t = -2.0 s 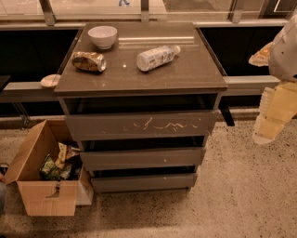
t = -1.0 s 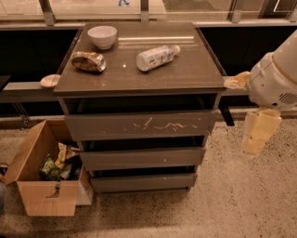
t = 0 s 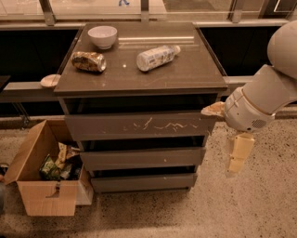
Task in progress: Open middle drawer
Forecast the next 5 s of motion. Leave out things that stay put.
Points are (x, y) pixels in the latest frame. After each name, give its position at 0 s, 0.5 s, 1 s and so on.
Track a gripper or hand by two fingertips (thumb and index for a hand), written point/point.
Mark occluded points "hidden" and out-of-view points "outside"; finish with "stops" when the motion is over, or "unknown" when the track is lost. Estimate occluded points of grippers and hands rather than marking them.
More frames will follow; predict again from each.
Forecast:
robot gripper: (202, 112)/(232, 176) (195, 114)/(222, 174) (189, 116)/(213, 172) (182, 117)/(203, 170) (180, 119)/(199, 170) (182, 125)/(201, 175) (188, 139)/(205, 188) (189, 149)/(205, 196) (190, 152)/(204, 199) (187, 151)/(199, 196) (184, 150)/(194, 193)

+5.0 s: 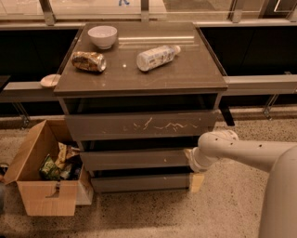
grey drawer: (143, 154) (143, 154) (143, 154) (143, 154) (143, 154) (143, 154) (143, 156) (143, 158) (143, 159) stops
robot gripper: (184, 150)/(194, 193) (182, 146)/(190, 189) (180, 144)/(186, 186) (177, 144)/(182, 184) (174, 144)/(179, 184) (174, 145)/(176, 174) (174, 148)/(174, 164) (174, 146)/(177, 177) (174, 148)/(181, 185) (175, 152)/(186, 191) (176, 156)/(189, 196)

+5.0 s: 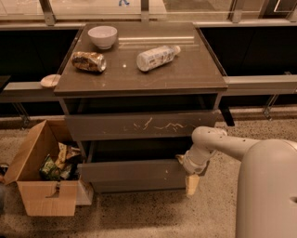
grey drawer: (143, 161) (144, 164) (144, 170) (144, 169) (144, 169) (144, 170) (144, 170) (144, 170) (144, 171) (144, 175) (145, 179)
robot gripper: (176, 156)/(189, 196) (177, 162)/(185, 189) (178, 175)/(183, 187) (178, 173)/(183, 186) (179, 174)/(185, 189) (179, 172)/(190, 195) (178, 162)/(196, 200) (179, 172)/(202, 210) (181, 176)/(200, 213) (183, 183)/(194, 207) (185, 194)/(192, 207)

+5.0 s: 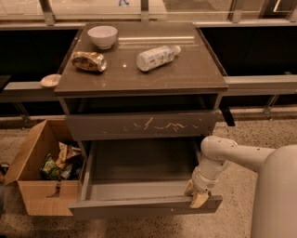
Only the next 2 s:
robot gripper: (185, 194)/(192, 207) (187, 194)/(194, 208) (187, 195)/(194, 209) (188, 192)/(199, 214) (188, 184)/(214, 224)
human hand: (5, 177)/(4, 182) (8, 181)/(8, 190) (7, 192)/(11, 197) (3, 193)/(8, 197) (2, 197)/(7, 200)

